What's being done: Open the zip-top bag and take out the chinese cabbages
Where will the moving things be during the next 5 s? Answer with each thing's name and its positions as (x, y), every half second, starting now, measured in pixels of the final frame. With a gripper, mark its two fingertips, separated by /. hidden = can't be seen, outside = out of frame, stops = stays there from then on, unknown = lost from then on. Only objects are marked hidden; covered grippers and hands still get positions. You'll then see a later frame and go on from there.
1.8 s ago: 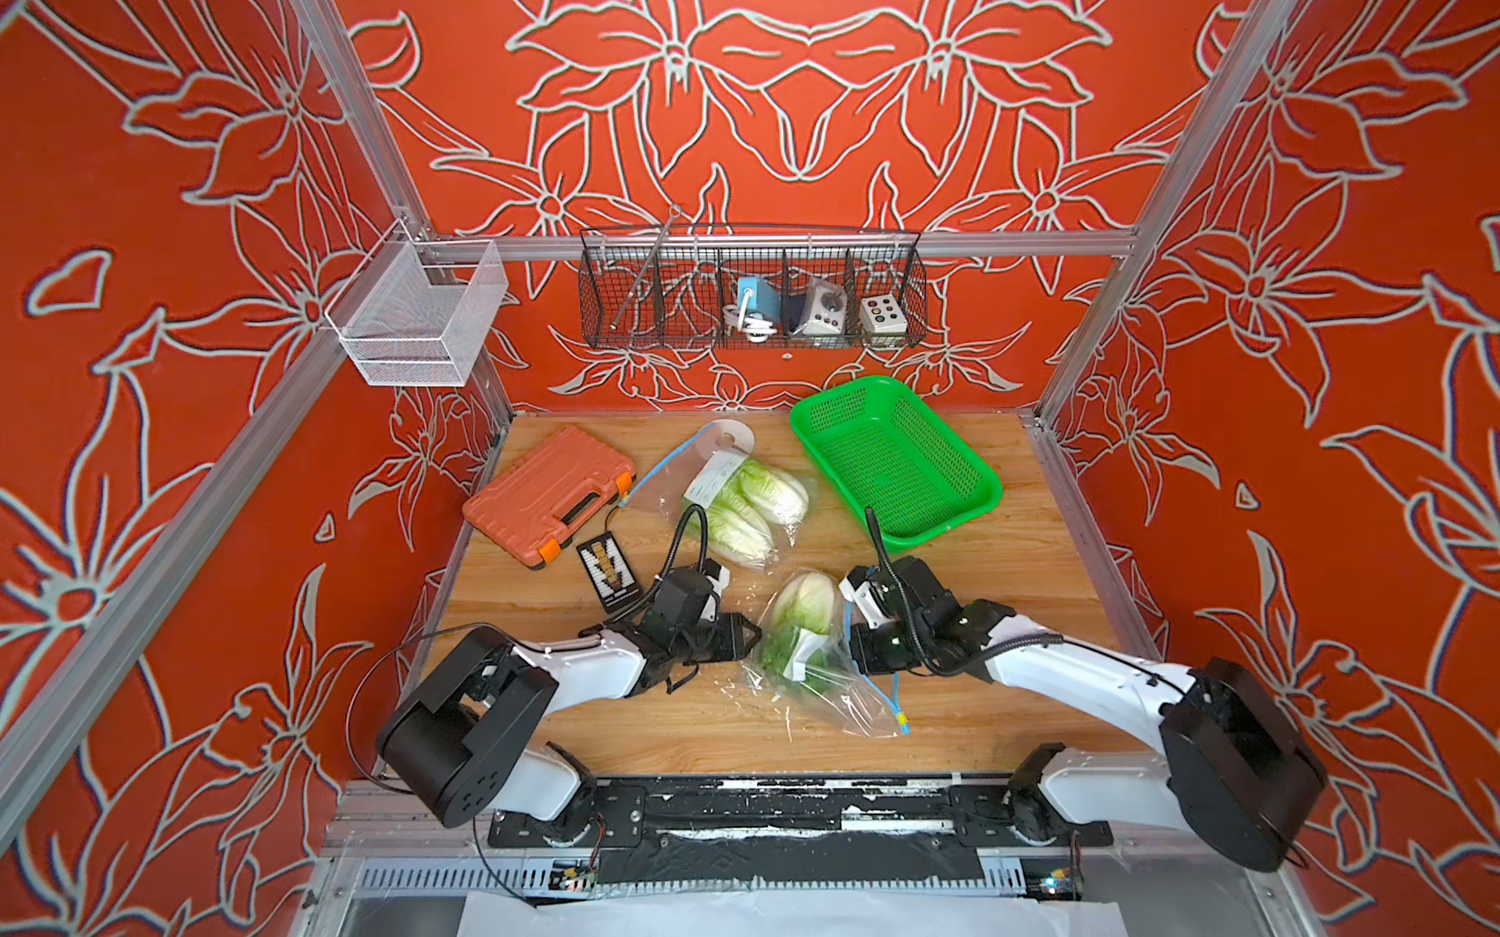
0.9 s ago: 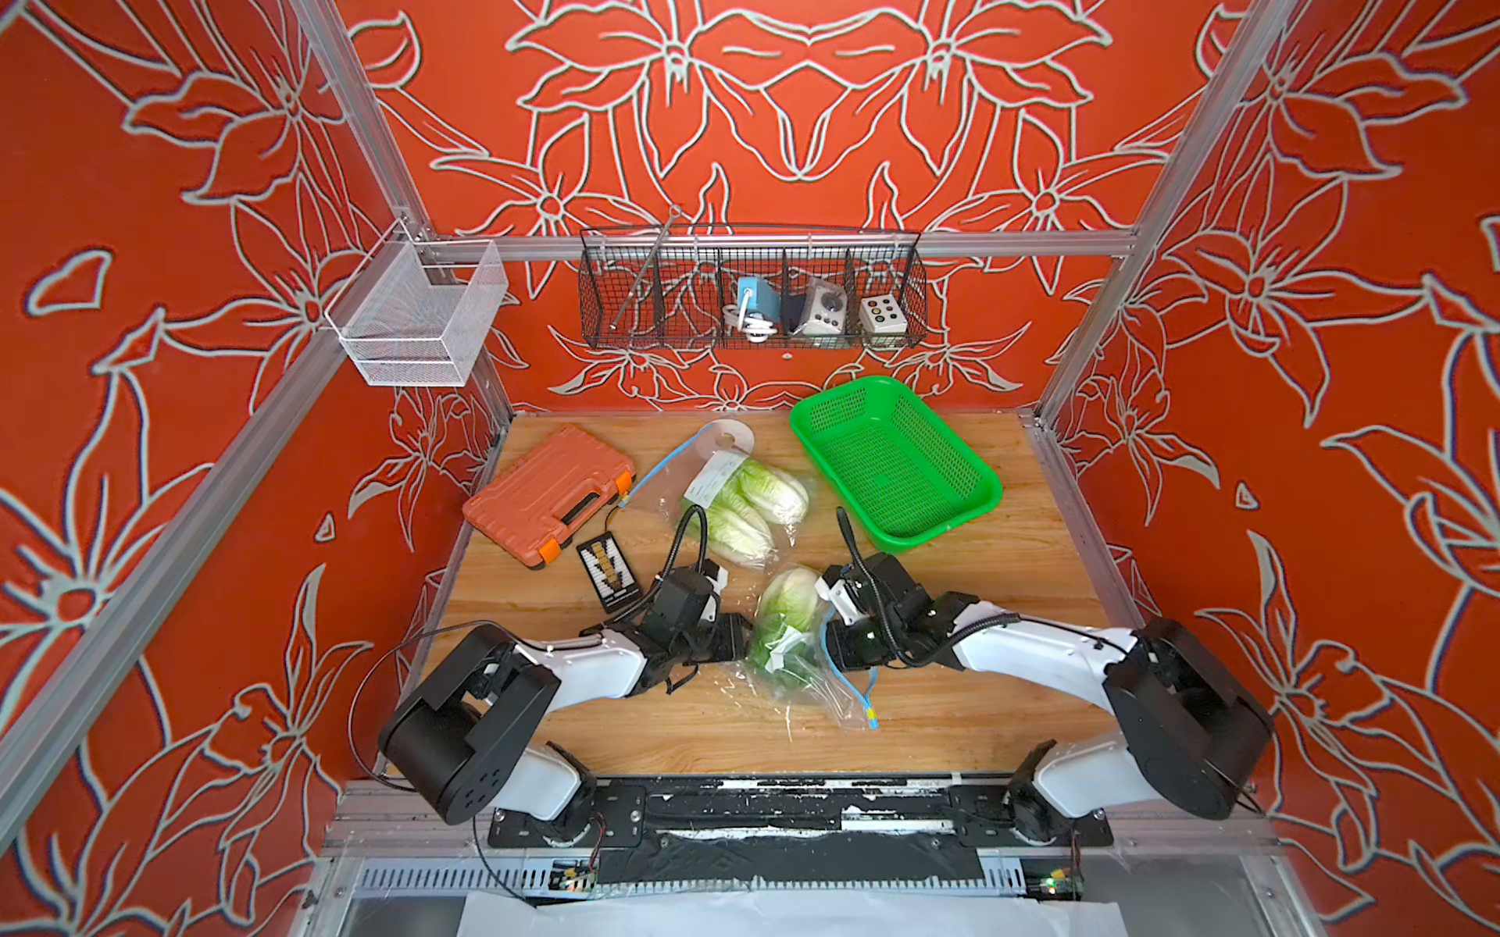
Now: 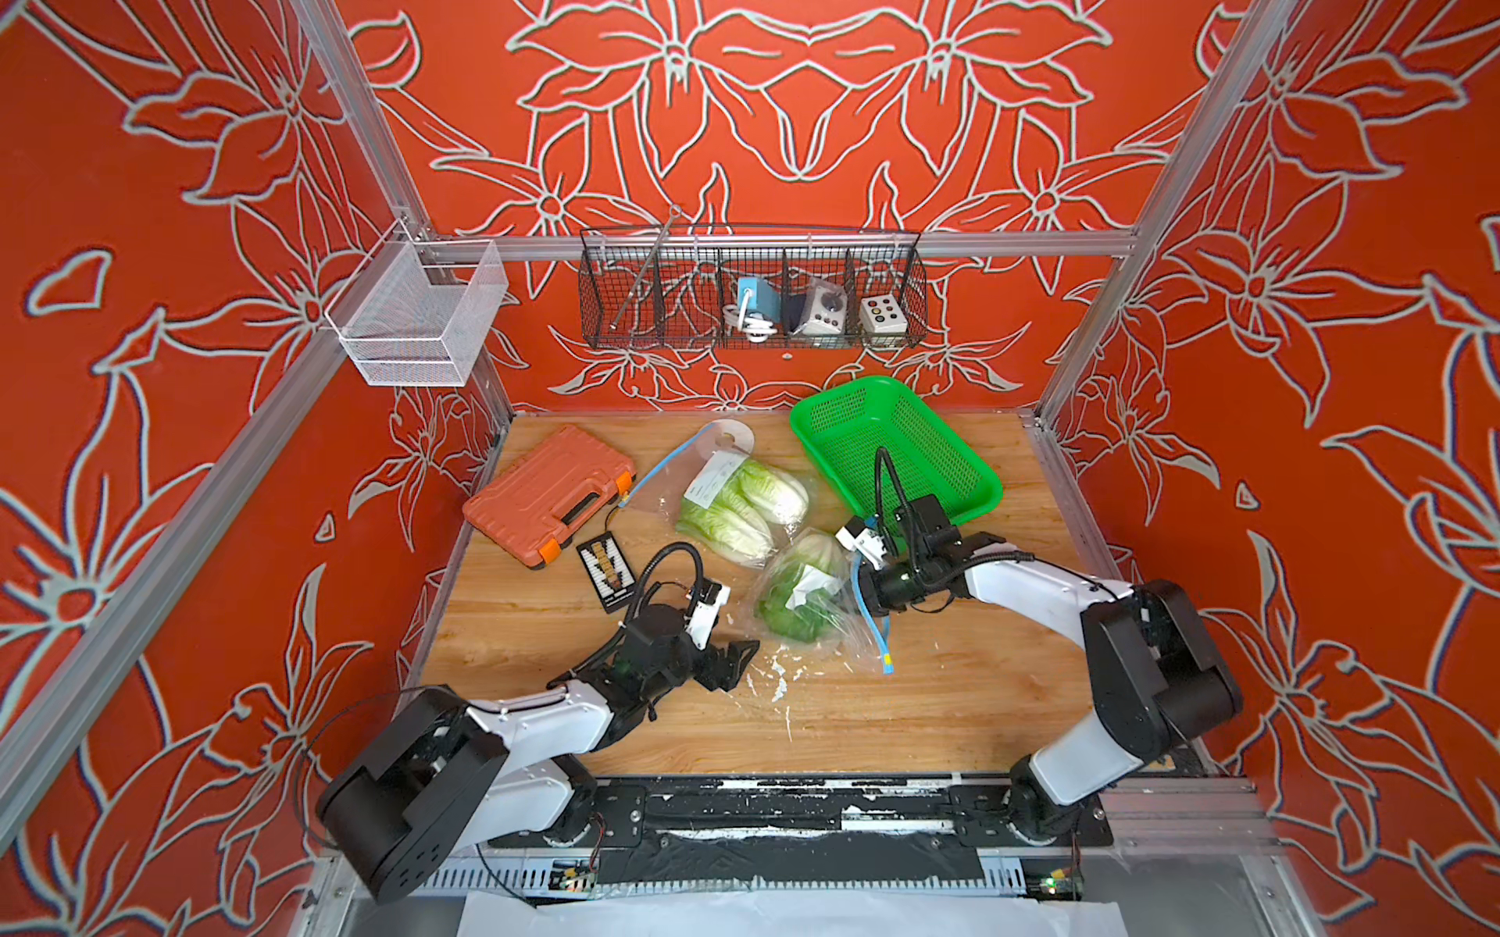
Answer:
clear zip-top bag with blue seal: (823, 600) (825, 600) (834, 597) (851, 595) (848, 601) (845, 607) (847, 609) (852, 609) (852, 615) (850, 618) (849, 605)
chinese cabbage: (804, 590) (813, 593) (816, 588) (839, 581) (836, 589) stops
robot's left gripper: (722, 622)/(758, 645) (770, 614)/(780, 626) (771, 631)/(772, 631) (758, 633)/(758, 633) (748, 622)/(779, 653) (779, 620)/(795, 646) (787, 615)/(788, 616) (777, 614)/(777, 614) stops
robot's right gripper: (828, 609)/(828, 609) (834, 611)/(835, 611) (843, 603)/(844, 603) (864, 598)/(865, 598) (861, 613)/(862, 613) (853, 618)/(853, 618) (863, 608)/(864, 608) (874, 615)/(875, 615) (866, 603)/(873, 605) (853, 626)/(864, 629) (875, 571)/(882, 575)

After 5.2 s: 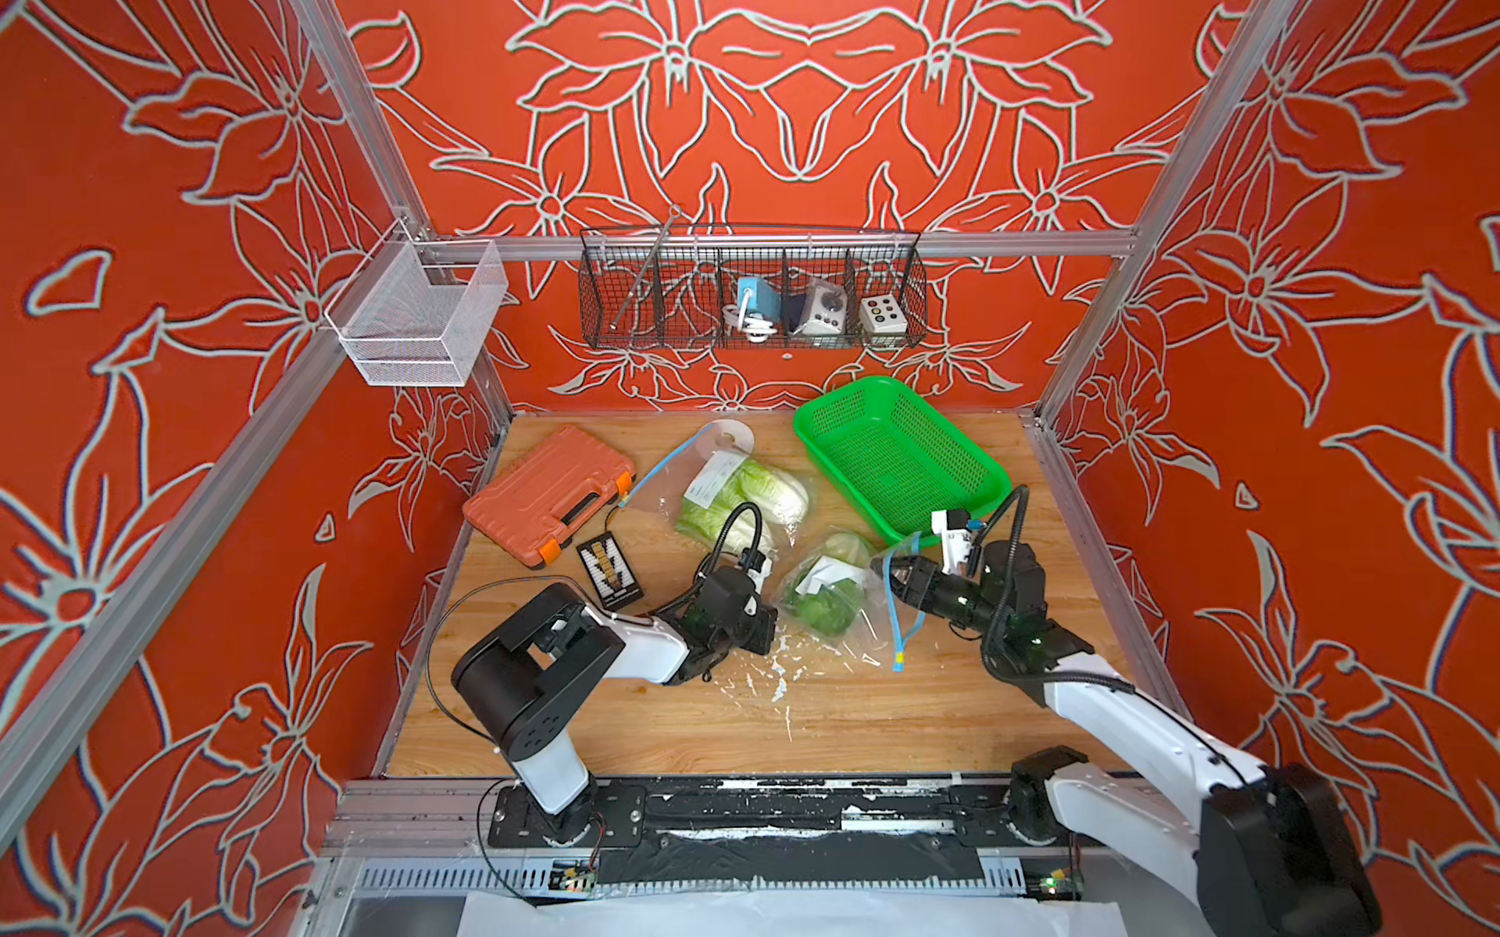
robot's right gripper: (873, 563)/(882, 568) (885, 579)/(904, 598) (897, 558)/(897, 558) (904, 548)/(911, 554) (934, 604)/(952, 618) (919, 613)/(932, 624) (957, 623)/(961, 625) (925, 631)/(925, 631) (889, 605)/(893, 609) (848, 583)/(848, 583) (844, 599)/(844, 599)

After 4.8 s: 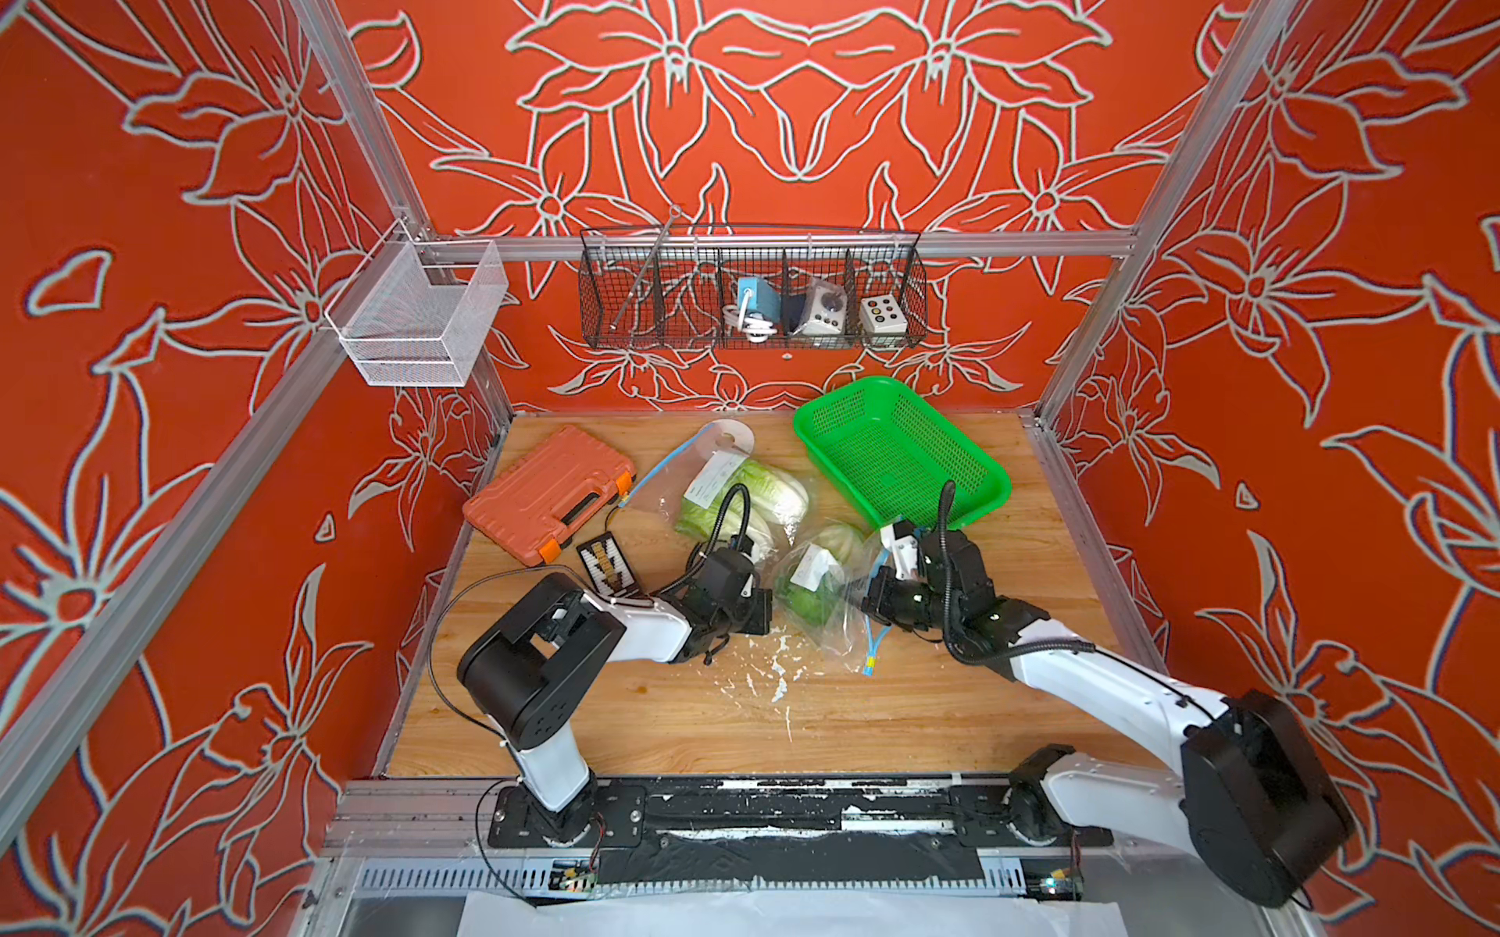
chinese cabbage: (818, 576) (816, 579) (811, 576) (812, 575) (813, 574) (812, 574) (823, 584) (849, 602) (857, 599) (848, 584) (839, 577)
robot's left gripper: (769, 606)/(769, 606) (769, 606)/(770, 606) (770, 606)/(771, 607) (770, 606)/(771, 606) (770, 607)/(771, 607) (770, 606)/(771, 607) (768, 604)/(769, 604) (769, 606)/(770, 606) (748, 602)/(757, 603) (713, 609)/(754, 634) (764, 586)/(789, 627)
robot's right gripper: (839, 592)/(839, 592) (832, 601)/(833, 602) (815, 596)/(820, 599) (852, 621)/(873, 627) (814, 589)/(838, 594) (799, 596)/(823, 600) (833, 608)/(835, 608) (863, 628)/(865, 628) (876, 623)/(877, 623) (865, 599)/(866, 599) (858, 597)/(859, 598)

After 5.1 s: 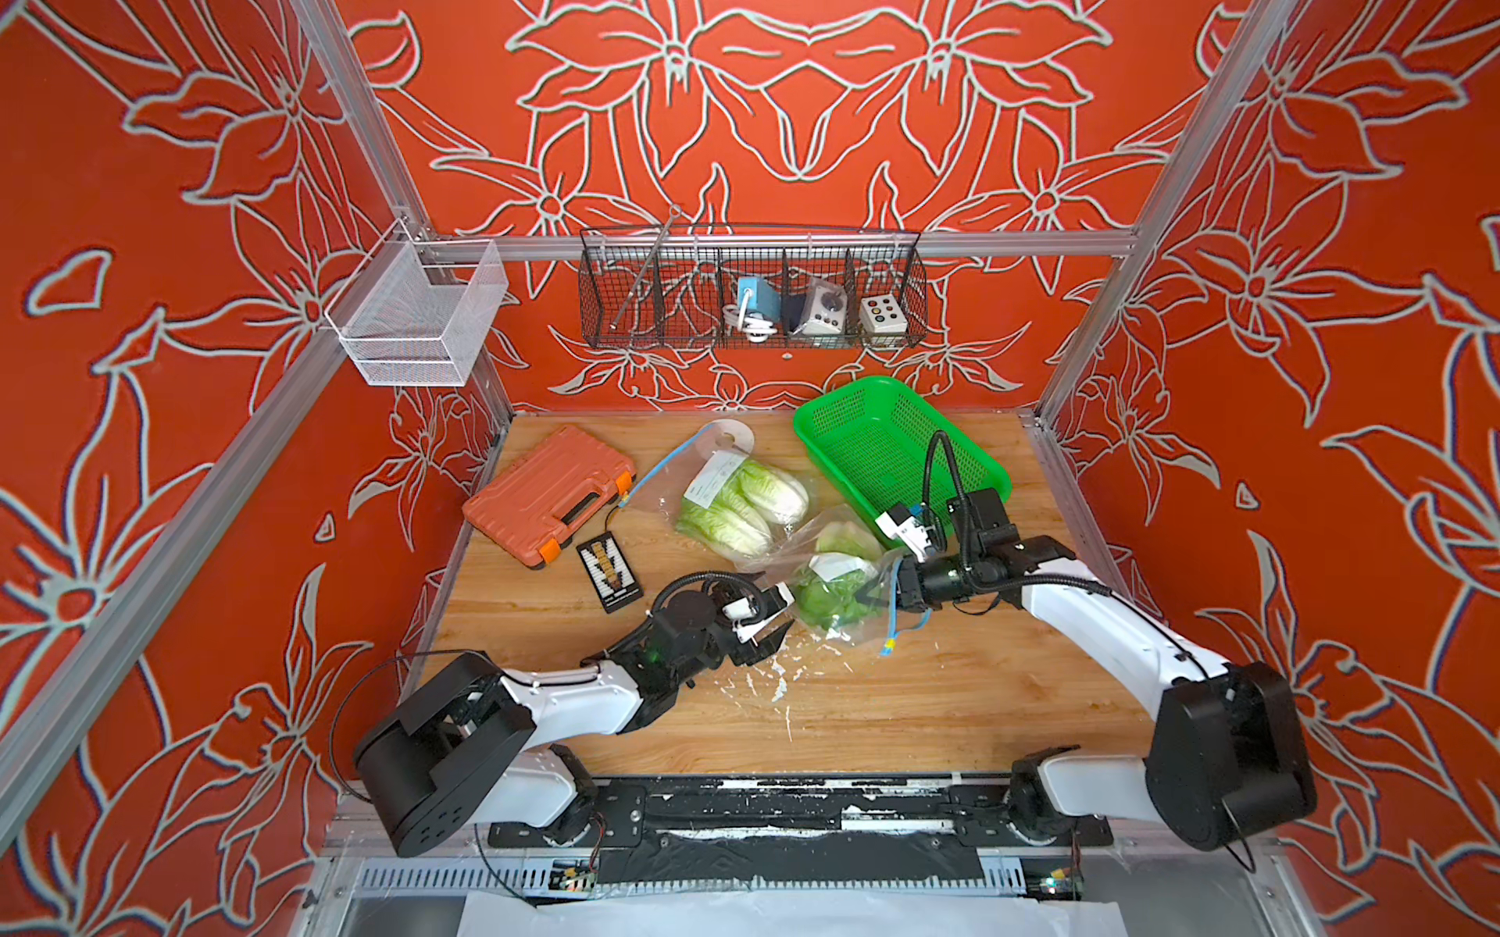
chinese cabbage: (837, 576) (844, 583) (845, 584) (845, 585) (844, 586) (840, 587) (841, 593) (841, 595) (830, 583) (853, 579) (865, 590)
robot's left gripper: (767, 578)/(792, 621) (776, 569)/(792, 615) (803, 582)/(804, 583) (799, 592)/(799, 592) (801, 598)/(802, 599) (800, 604)/(801, 604) (804, 602)/(804, 603) (805, 598)/(805, 599) (804, 600)/(804, 601) (785, 574)/(786, 574) (757, 565)/(758, 566)
robot's right gripper: (858, 597)/(859, 598) (860, 603)/(861, 603) (862, 603)/(863, 603) (859, 591)/(870, 594) (851, 587)/(871, 591) (858, 577)/(879, 578) (854, 599)/(871, 601) (847, 621)/(866, 622) (838, 607)/(857, 608) (873, 597)/(874, 597) (890, 611)/(890, 611)

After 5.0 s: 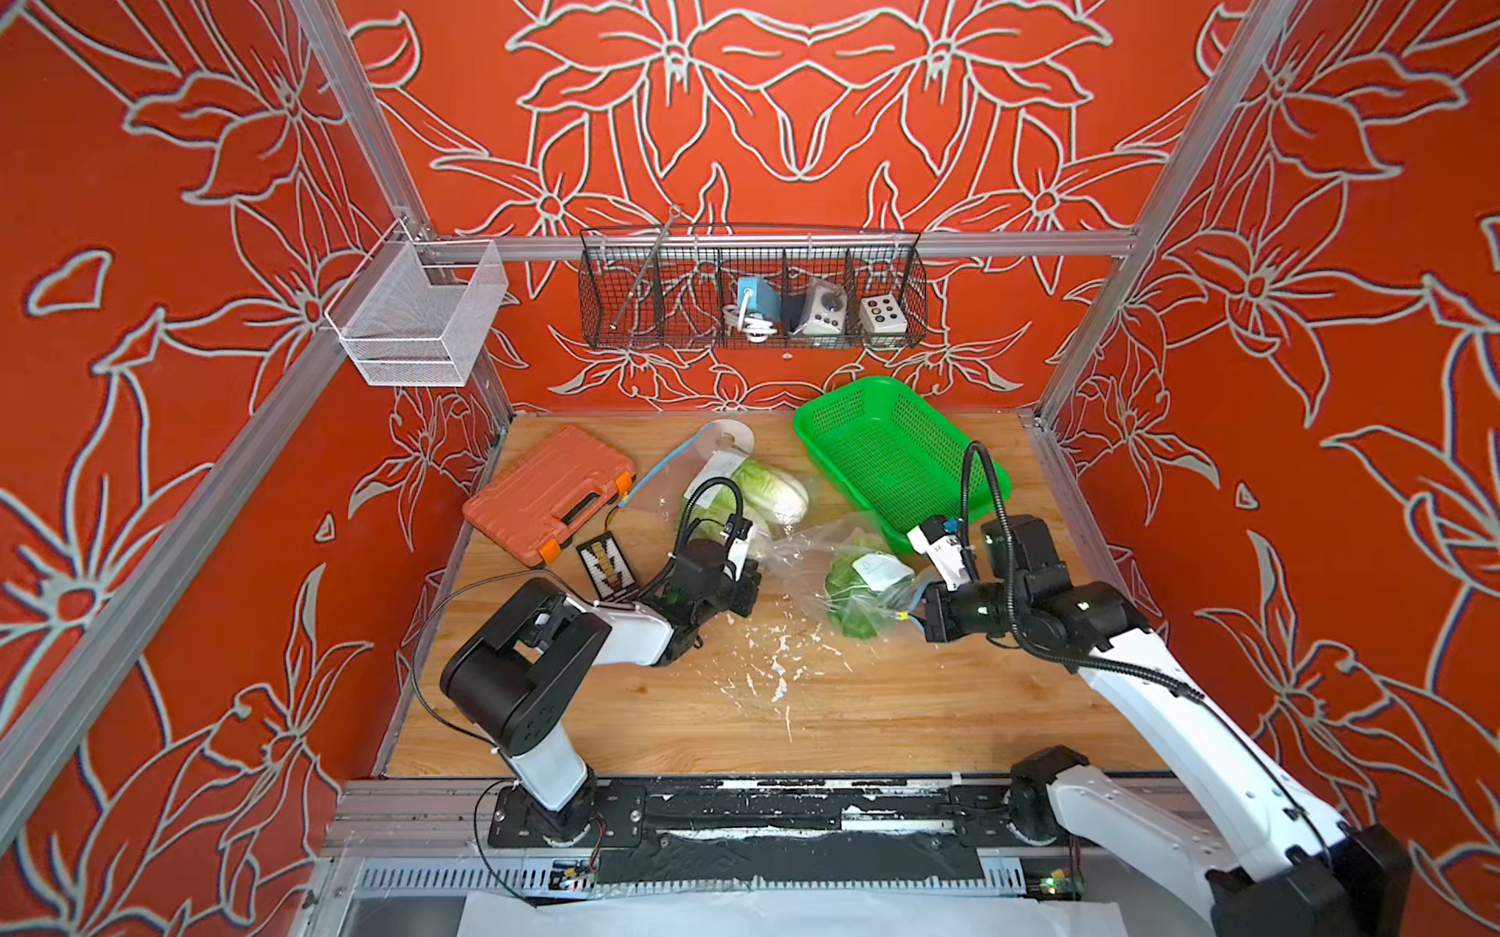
clear zip-top bag with blue seal: (844, 581) (820, 569) (798, 573) (788, 574) (783, 579) (763, 588) (733, 568) (719, 554) (727, 594) (721, 604) (650, 576)
chinese cabbage: (865, 590) (830, 576) (803, 569) (793, 569) (795, 576) (809, 590) (838, 557) (871, 482) (856, 441) (876, 450) (876, 453)
robot's left gripper: (757, 565)/(758, 566) (689, 534)/(736, 529) (716, 600)/(738, 564) (740, 587)/(744, 563) (723, 571)/(723, 571) (678, 574)/(678, 573) (646, 584)/(646, 583) (637, 579)/(637, 579) (635, 574)/(635, 573) (628, 570)/(629, 569) (549, 553)/(550, 552)
robot's right gripper: (890, 611)/(890, 611) (858, 600)/(859, 600) (827, 597)/(828, 596) (820, 601)/(820, 601) (832, 601)/(832, 601) (849, 612)/(850, 611) (873, 590)/(874, 589) (914, 490)/(914, 490) (883, 451)/(883, 451) (882, 462)/(920, 458) (850, 493)/(885, 485)

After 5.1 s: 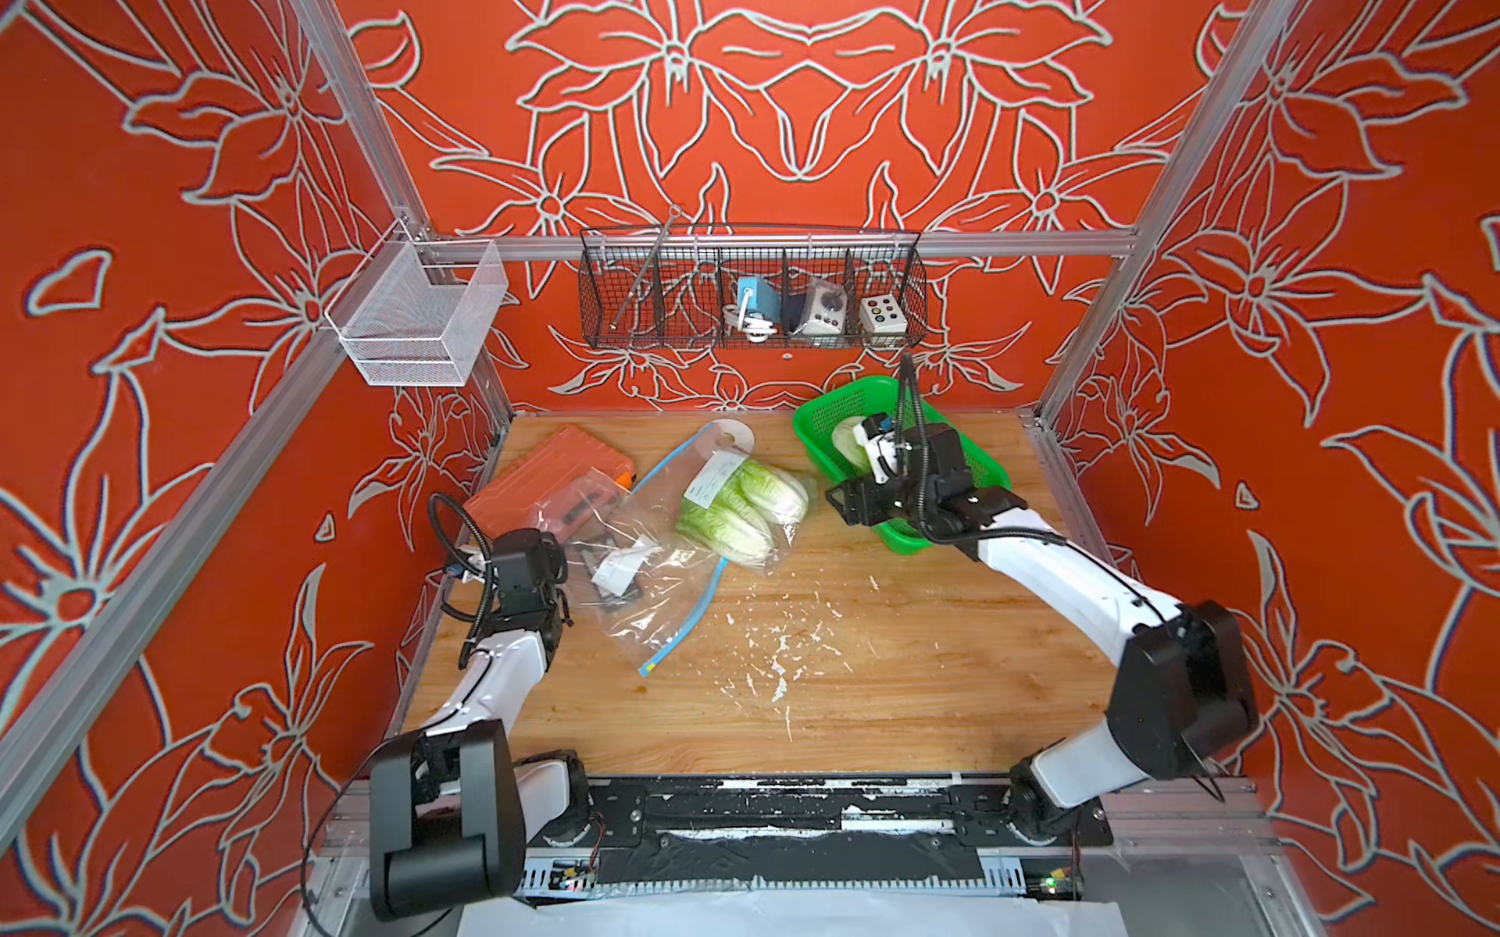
clear zip-top bag with blue seal: (722, 494) (722, 494) (728, 497) (750, 506) (753, 506) (755, 506) (755, 494) (755, 501) (763, 503) (785, 513) (819, 527)
chinese cabbage: (727, 529) (727, 529) (729, 530) (738, 534) (738, 532) (738, 532) (741, 539) (750, 548) (759, 552) (787, 560) (831, 580)
chinese cabbage: (766, 492) (768, 495) (772, 502) (785, 524) (785, 522) (785, 522) (785, 525) (787, 532) (789, 535) (799, 540) (812, 541)
robot's left gripper: (530, 552)/(531, 551) (493, 538)/(526, 490) (610, 522)/(654, 496) (649, 521)/(685, 492) (679, 480)/(707, 451) (704, 454)/(704, 454) (697, 429)/(697, 429) (712, 454)/(712, 453) (721, 459)/(721, 458) (689, 456)/(728, 425) (727, 415)/(776, 451)
robot's right gripper: (826, 494)/(860, 483) (733, 492)/(768, 470) (759, 513)/(779, 499) (797, 568)/(816, 556) (799, 567)/(817, 555) (803, 559)/(822, 545) (775, 521)/(810, 489) (718, 501)/(757, 463) (712, 473)/(730, 457) (758, 468)/(758, 468) (819, 500)/(819, 499)

